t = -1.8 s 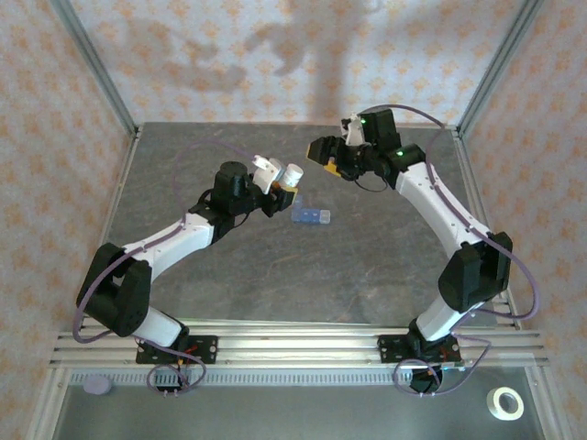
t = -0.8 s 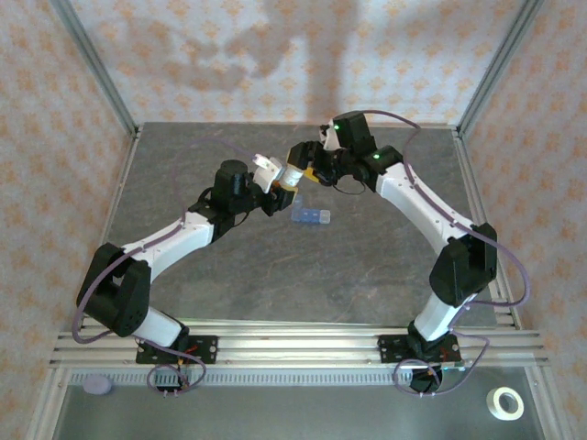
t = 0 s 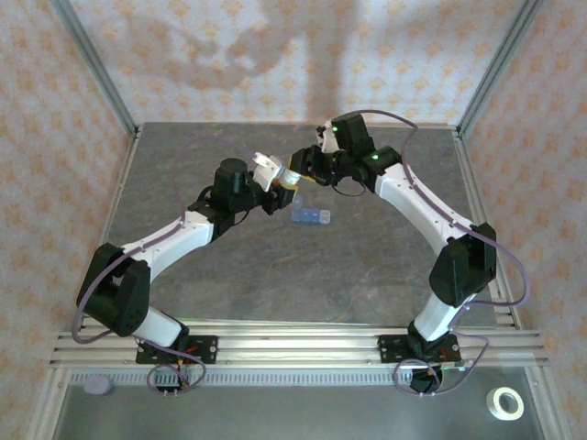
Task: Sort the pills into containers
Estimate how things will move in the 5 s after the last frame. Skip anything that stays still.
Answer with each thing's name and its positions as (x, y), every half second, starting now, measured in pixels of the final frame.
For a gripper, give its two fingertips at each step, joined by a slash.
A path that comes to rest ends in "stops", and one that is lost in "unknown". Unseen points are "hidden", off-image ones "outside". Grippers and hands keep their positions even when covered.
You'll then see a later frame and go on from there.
robot's right gripper: (289, 168)/(300, 173) (292, 173)/(305, 174) (310, 154)/(328, 164) (294, 160)/(311, 171) (289, 161)/(304, 170) (289, 165)/(300, 171) (292, 170)/(304, 170) (304, 154)/(322, 164) (287, 159)/(305, 169) (288, 163)/(301, 170) (291, 170)/(302, 170)

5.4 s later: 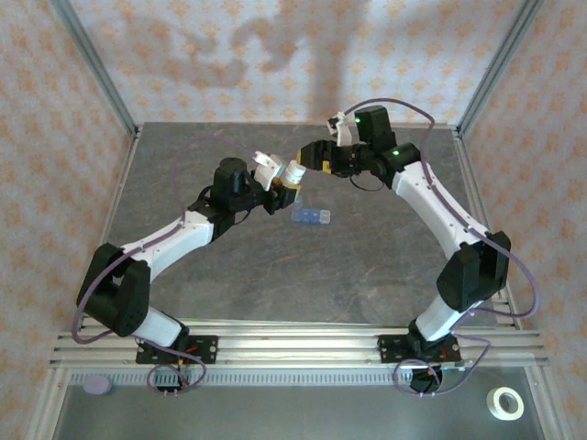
robot's right gripper: (298, 161)/(315, 165) (291, 158)/(308, 168) (289, 163)/(301, 169) (291, 169)/(302, 170) (294, 161)/(311, 166) (303, 150)/(322, 165) (291, 157)/(309, 171) (286, 157)/(301, 168) (287, 162)/(298, 168) (291, 164)/(300, 166) (289, 162)/(304, 166)

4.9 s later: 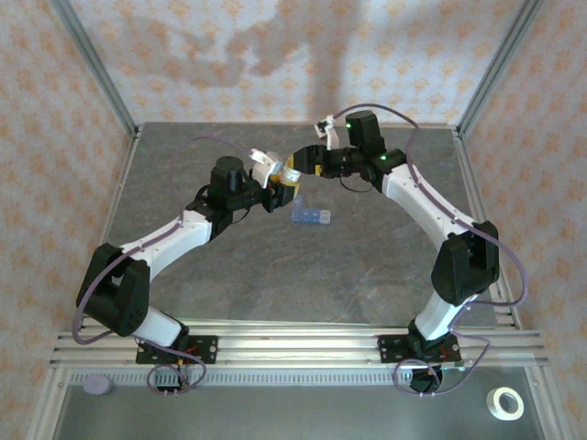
robot's right gripper: (289, 164)/(301, 166) (305, 149)/(324, 161) (291, 152)/(310, 165) (285, 156)/(302, 167) (287, 160)/(297, 167) (291, 161)/(298, 164) (289, 157)/(303, 160) (305, 146)/(323, 158) (285, 151)/(303, 163) (282, 160)/(294, 167) (286, 161)/(295, 164)

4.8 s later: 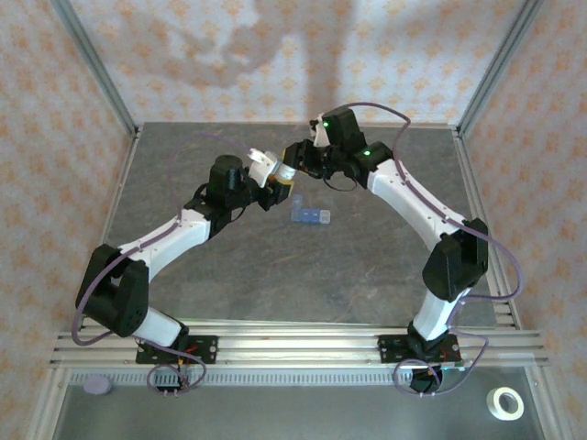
robot's right gripper: (284, 161)/(294, 165) (287, 160)/(295, 161) (288, 153)/(304, 155) (295, 144)/(313, 156) (281, 157)/(298, 168) (281, 162)/(292, 169) (285, 163)/(294, 165) (290, 161)/(297, 161) (294, 147)/(312, 154) (287, 150)/(305, 162) (281, 153)/(296, 163)

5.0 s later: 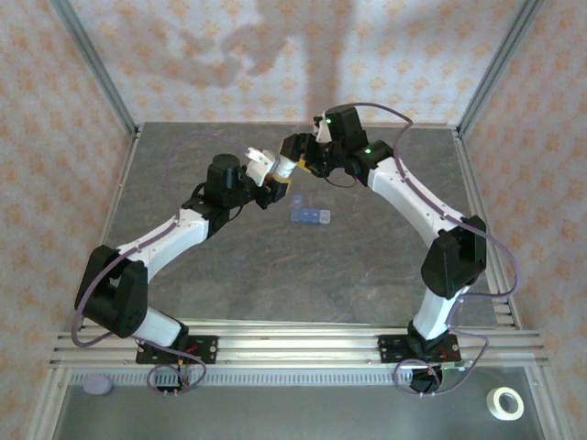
white pill bottle: (282, 170) (282, 171) (284, 173) (280, 177) (276, 181) (275, 181) (276, 187) (280, 198) (283, 209) stops
white bottle cap: (288, 160) (288, 161) (291, 161) hidden hidden (362, 209) stops
robot's left gripper: (279, 172)/(288, 181) (279, 172)/(288, 181) (282, 175)/(291, 183) (285, 177)/(293, 186) (274, 180)/(284, 188) (272, 181)/(282, 188) (272, 183)/(281, 190) (274, 196)/(283, 203) (280, 210)/(288, 217) (281, 211)/(290, 218) (281, 216)/(290, 223)
robot's right gripper: (281, 153)/(296, 163) (281, 157)/(291, 163) (285, 158)/(294, 160) (305, 152)/(313, 153) (348, 185)/(358, 188) (357, 199)/(368, 203) (353, 201)/(373, 209) (334, 193)/(353, 200) (321, 198)/(340, 204) (317, 203)/(335, 207) (317, 207)/(335, 210)

